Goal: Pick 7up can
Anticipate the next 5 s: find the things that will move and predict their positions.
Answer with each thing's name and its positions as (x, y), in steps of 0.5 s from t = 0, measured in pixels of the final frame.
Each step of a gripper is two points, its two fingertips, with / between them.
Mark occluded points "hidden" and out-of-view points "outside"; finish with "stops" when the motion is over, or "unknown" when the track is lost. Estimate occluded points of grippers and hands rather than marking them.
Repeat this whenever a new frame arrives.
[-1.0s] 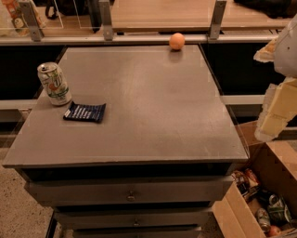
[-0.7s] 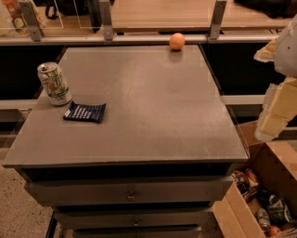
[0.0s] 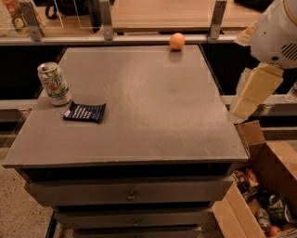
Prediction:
7up can: (54, 84) (54, 84) (54, 84) (54, 84) (54, 84) (54, 84) (54, 84) (54, 84) (54, 84) (54, 84) (48, 87)
robot gripper: (235, 119)/(237, 41) (195, 104)/(201, 32) (162, 95)/(174, 31) (134, 91)/(151, 33) (110, 89)/(130, 35) (88, 87)/(110, 37) (66, 85)/(90, 40) (58, 95)/(79, 49) (48, 100)/(67, 54) (38, 101)/(57, 59) (32, 97)/(50, 68)

